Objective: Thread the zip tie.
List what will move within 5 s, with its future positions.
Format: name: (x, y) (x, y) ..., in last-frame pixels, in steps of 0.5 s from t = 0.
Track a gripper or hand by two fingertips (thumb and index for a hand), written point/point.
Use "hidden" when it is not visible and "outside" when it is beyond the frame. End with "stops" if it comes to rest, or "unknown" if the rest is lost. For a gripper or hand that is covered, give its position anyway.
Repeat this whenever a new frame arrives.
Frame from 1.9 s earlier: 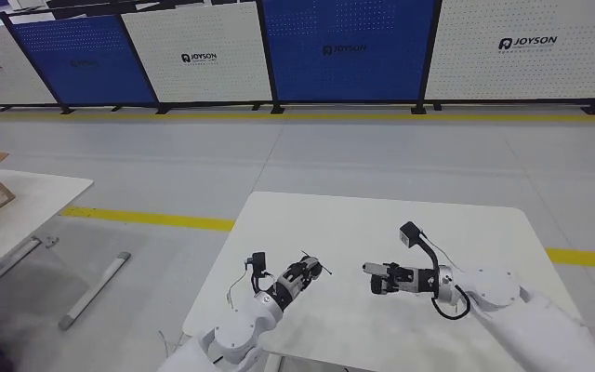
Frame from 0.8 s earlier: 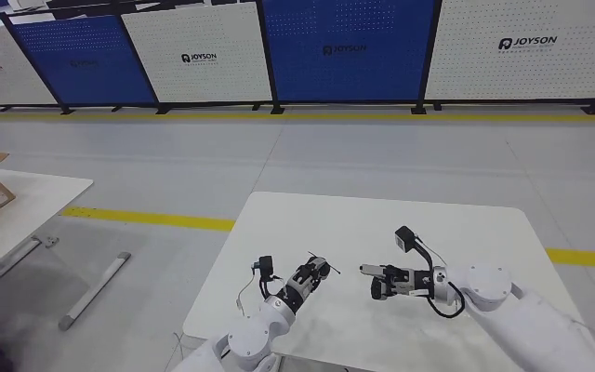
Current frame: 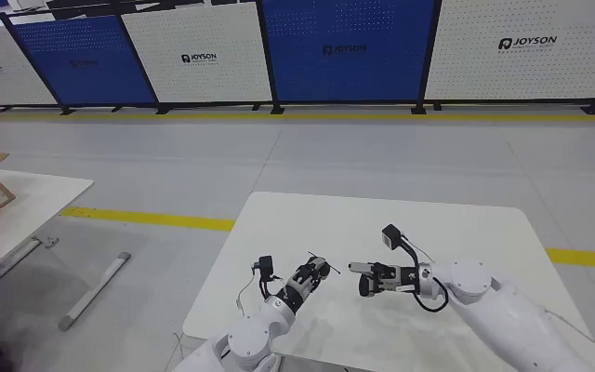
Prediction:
black zip tie: (324, 262) (324, 262) (324, 262) (326, 262) (327, 262) (328, 261) (331, 262) (341, 272) (355, 283) stops
robot's left gripper: (325, 255)/(325, 254) (325, 255)/(325, 254) (325, 255)/(325, 255) (326, 255)/(326, 254) (326, 254)/(326, 254) (327, 254)/(327, 254) (327, 265)/(328, 244) (324, 273)/(325, 241) (324, 273)/(325, 241) (332, 282)/(332, 248) (339, 284)/(336, 250)
robot's right gripper: (350, 264)/(358, 285) (348, 264)/(351, 284) (347, 262)/(349, 282) (343, 257)/(345, 278) (340, 260)/(342, 279) (336, 268)/(336, 268) (338, 268)/(338, 268) (351, 280)/(351, 280) (362, 290)/(362, 291) (366, 282)/(366, 282) (363, 285)/(363, 285)

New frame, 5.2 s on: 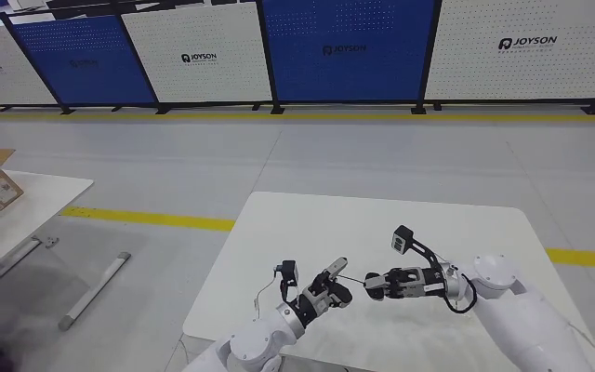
black zip tie: (352, 279) (351, 279) (351, 278) (351, 278) (351, 278) (350, 278) (346, 277) (340, 275) (332, 268) (318, 254) (314, 253)
robot's left gripper: (347, 287)/(344, 254) (345, 281)/(342, 249) (347, 279)/(341, 248) (350, 274)/(348, 260) (351, 270)/(351, 270) (351, 269)/(351, 269) (351, 272)/(351, 271) (341, 268)/(341, 267) (340, 266)/(340, 266) (313, 245)/(313, 245) (318, 247)/(318, 247)
robot's right gripper: (363, 285)/(363, 285) (363, 285)/(363, 285) (363, 285)/(363, 285) (363, 285)/(363, 285) (363, 285)/(363, 285) (363, 285)/(363, 285) (362, 282)/(362, 286) (395, 262)/(384, 289) stops

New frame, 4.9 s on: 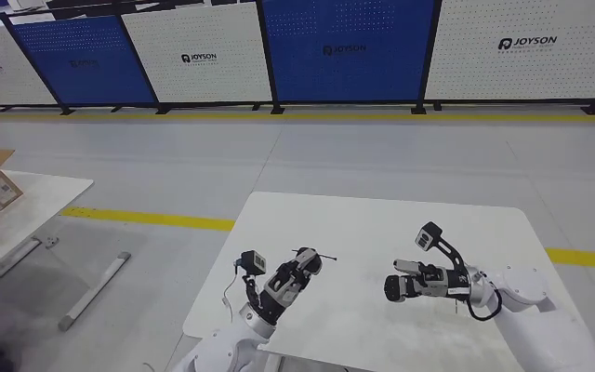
black zip tie: (314, 254) (311, 251) (320, 265) (325, 262) (330, 260) (327, 254) (318, 247) (313, 244) (319, 255) (326, 267) (332, 278)
robot's left gripper: (315, 246)/(314, 245) (312, 243)/(311, 243) (323, 259)/(324, 259) (333, 266)/(333, 266) (334, 266)/(334, 266) (323, 243)/(323, 243) (315, 236)/(315, 236) (316, 237)/(316, 237) (323, 251)/(323, 250) (328, 264)/(329, 264) (340, 275)/(340, 275)

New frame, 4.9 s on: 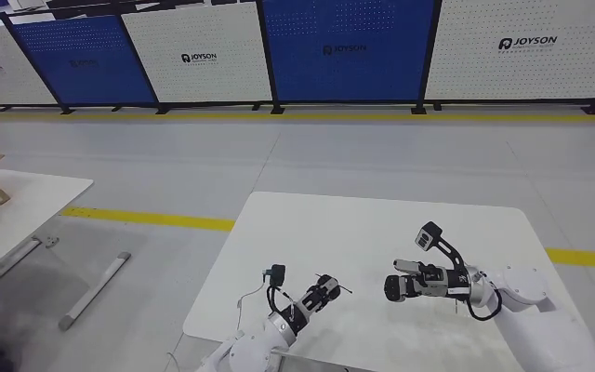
black zip tie: (334, 283) (324, 259) (326, 262) (328, 265) (328, 269) (326, 273) stops
robot's left gripper: (338, 276)/(338, 276) (325, 251)/(325, 251) (307, 243)/(307, 243) (326, 250)/(326, 250) (333, 262)/(333, 262) (336, 272)/(336, 272) (326, 271)/(326, 271) stops
robot's right gripper: (396, 262)/(384, 289) (396, 262)/(384, 289) (396, 262)/(384, 289) (396, 262)/(384, 289) (396, 262)/(384, 289) (396, 262)/(384, 289) (396, 262)/(384, 289) (396, 262)/(384, 289) (393, 268)/(389, 289) (407, 278)/(424, 292) (415, 269)/(445, 281)

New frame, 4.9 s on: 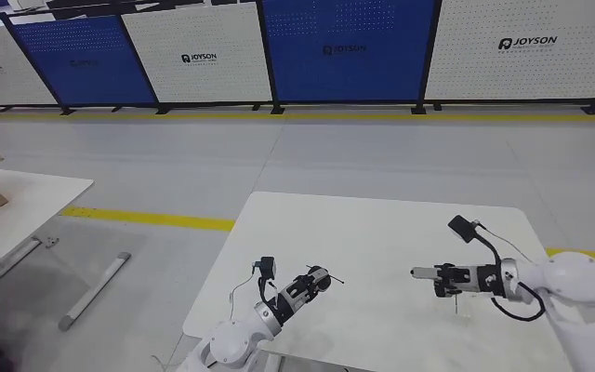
robot's right gripper: (412, 271)/(433, 285) (416, 271)/(456, 288) (420, 275)/(459, 290) (416, 276)/(457, 295) (418, 277)/(465, 289) (416, 281)/(465, 290) (431, 275)/(482, 288) (433, 276)/(486, 288) (442, 280)/(474, 287) (443, 284)/(473, 290) (445, 286)/(469, 291)

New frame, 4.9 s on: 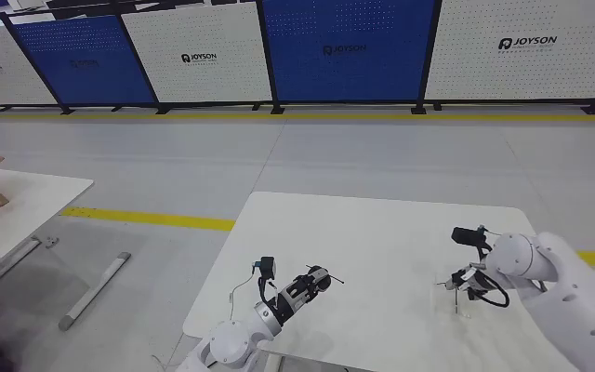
second black zip tie: (456, 297) (457, 297) (458, 298) (458, 298) (459, 295) (460, 290) (462, 284) (458, 280) (452, 271) (449, 267) (449, 267)
robot's right gripper: (444, 285)/(469, 290) (445, 291)/(469, 295) (447, 292)/(466, 295) (449, 291)/(462, 293) (449, 291)/(459, 292) (454, 289)/(454, 289) (457, 276)/(457, 276) (459, 279)/(459, 279) (447, 259)/(448, 259) stops

